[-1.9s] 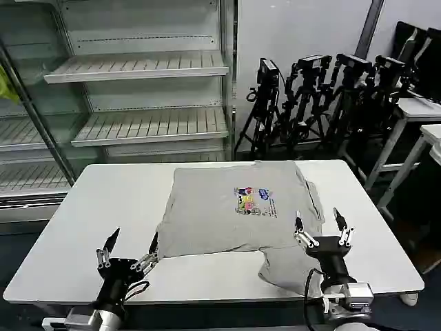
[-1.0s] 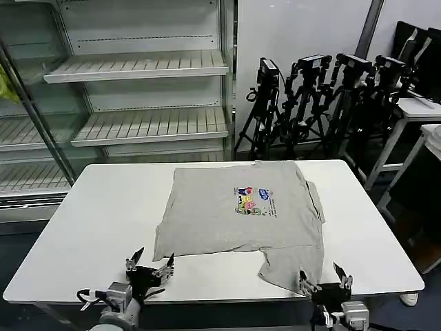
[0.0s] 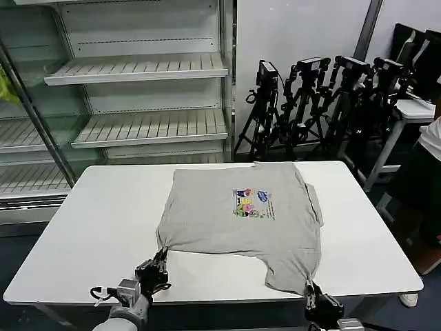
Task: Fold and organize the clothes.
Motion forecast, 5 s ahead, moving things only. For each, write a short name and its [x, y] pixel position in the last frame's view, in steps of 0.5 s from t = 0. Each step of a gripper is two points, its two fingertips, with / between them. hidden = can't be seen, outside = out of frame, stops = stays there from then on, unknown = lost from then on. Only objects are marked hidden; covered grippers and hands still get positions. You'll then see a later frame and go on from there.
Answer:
gray printed T-shirt: [245, 219] [242, 223] [240, 220] [238, 212] [236, 208] [236, 206] [236, 206] [236, 206] [236, 208] [239, 223] [243, 238]
robot's left gripper: [165, 257]/[166, 257] [162, 261]/[163, 261] [149, 255]/[149, 255] [150, 241]/[150, 241] [153, 228]/[153, 228] [146, 220]/[169, 224] [146, 223]/[169, 227] [158, 234]/[160, 234] [159, 237]/[160, 237] [157, 243]/[157, 243] [140, 268]/[165, 271]
robot's right gripper: [310, 288]/[310, 288] [318, 279]/[318, 279] [319, 244]/[319, 244] [310, 213]/[310, 213] [297, 204]/[297, 204] [277, 201]/[300, 197] [282, 202]/[306, 198] [295, 220]/[309, 218] [303, 232]/[303, 232] [309, 238]/[309, 238] [310, 251]/[336, 248]

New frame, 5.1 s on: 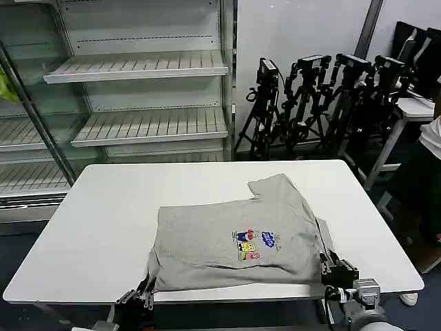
gray printed T-shirt: [243, 241] [242, 242] [242, 242] [242, 242] [242, 242] [242, 242] [242, 241] [243, 238] [244, 239] [243, 249] [244, 254]
robot's left gripper: [138, 272]/[166, 276] [132, 266]/[161, 271] [136, 231]/[163, 234] [148, 205]/[171, 206] [157, 202]/[178, 202] [171, 207]/[171, 207] [175, 209]/[176, 209] [172, 198]/[172, 198] [167, 202]/[167, 202] [167, 224]/[168, 224] [166, 234]/[176, 236]
robot's right gripper: [311, 250]/[338, 247] [315, 222]/[343, 219] [301, 183]/[326, 181] [290, 163]/[311, 160] [283, 180]/[302, 178] [290, 186]/[290, 186] [289, 185]/[289, 185] [293, 166]/[293, 166] [301, 169]/[301, 169] [319, 196]/[319, 196] [319, 225]/[323, 224]

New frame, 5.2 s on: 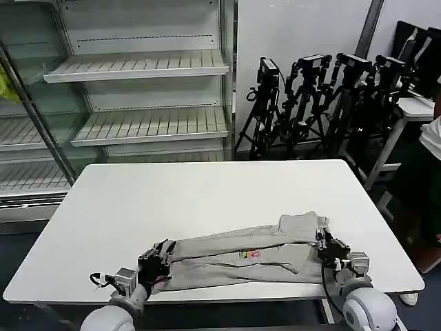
gray printed T-shirt: [245, 257] [245, 257] [245, 257] [246, 256] [235, 256] [201, 253] [190, 250] [212, 250] [216, 251] stops
robot's left gripper: [159, 237]/[183, 242] [155, 234]/[180, 237] [156, 249]/[176, 246] [170, 258]/[170, 258] [166, 257]/[166, 256] [113, 235]/[113, 235] [114, 218]/[114, 218] [177, 212]/[177, 212] [216, 228]/[226, 213] [222, 227]/[234, 213] [176, 235]/[195, 227]
robot's right gripper: [309, 230]/[332, 228] [315, 225]/[341, 223] [320, 228]/[347, 227] [324, 227]/[352, 226] [328, 226]/[356, 225] [329, 227]/[357, 227] [331, 230]/[359, 230] [330, 236]/[358, 236] [329, 236]/[357, 236] [326, 234]/[353, 234] [323, 234]/[350, 233]

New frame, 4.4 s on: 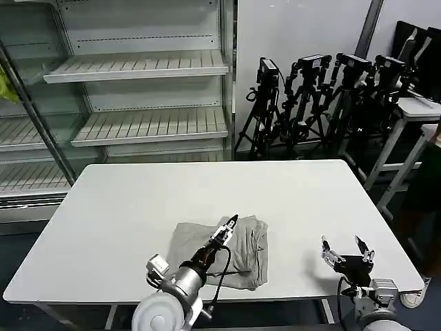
gray printed T-shirt: [219, 252] [219, 252] [219, 252] [220, 252] [209, 252] [180, 250] [142, 244] [93, 228] [145, 226] [193, 221] [220, 217]
robot's left gripper: [224, 228]/[235, 215] [184, 231]/[202, 222] [167, 247]/[185, 240] [176, 246]/[190, 237] [186, 241]/[186, 241] [182, 236]/[182, 236] [123, 225]/[123, 225] [60, 203]/[61, 203] [164, 228]/[164, 228] [230, 211]/[233, 210] [244, 195]/[262, 188]
robot's right gripper: [326, 235]/[354, 234] [323, 234]/[350, 234] [324, 235]/[351, 235] [328, 236]/[355, 236] [329, 236]/[357, 236] [329, 235]/[358, 235] [320, 229]/[349, 229] [315, 225]/[343, 224] [319, 235]/[349, 234] [321, 242]/[351, 241] [321, 239]/[351, 238]

